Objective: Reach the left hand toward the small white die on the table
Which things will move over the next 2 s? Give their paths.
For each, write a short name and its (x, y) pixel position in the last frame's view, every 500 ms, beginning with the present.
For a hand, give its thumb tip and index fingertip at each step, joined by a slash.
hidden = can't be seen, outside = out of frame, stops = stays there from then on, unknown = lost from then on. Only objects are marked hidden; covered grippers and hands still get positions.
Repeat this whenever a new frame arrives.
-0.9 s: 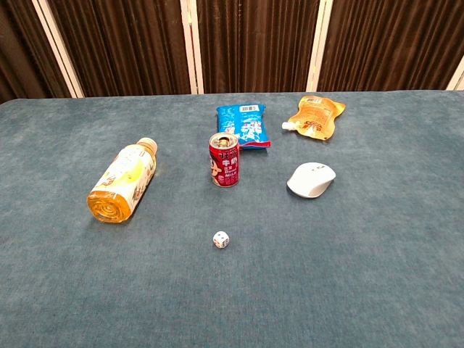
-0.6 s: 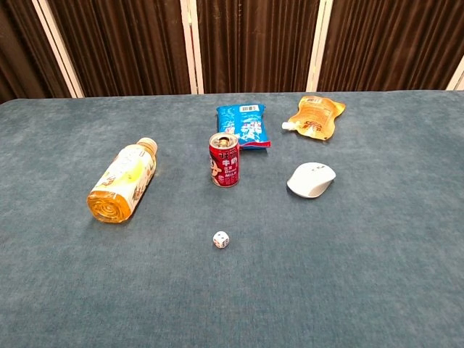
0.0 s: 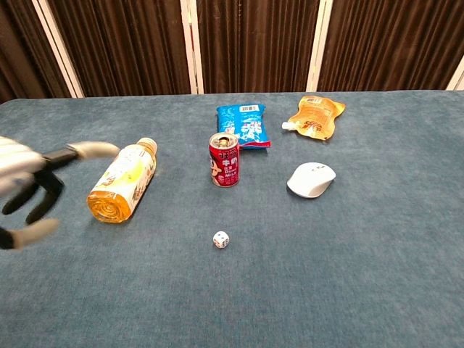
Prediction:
left robot hand: (57, 223)/(117, 150) (147, 254)/(202, 206) (178, 272)/(228, 228) (167, 285)/(220, 240) (160, 294)/(215, 247)

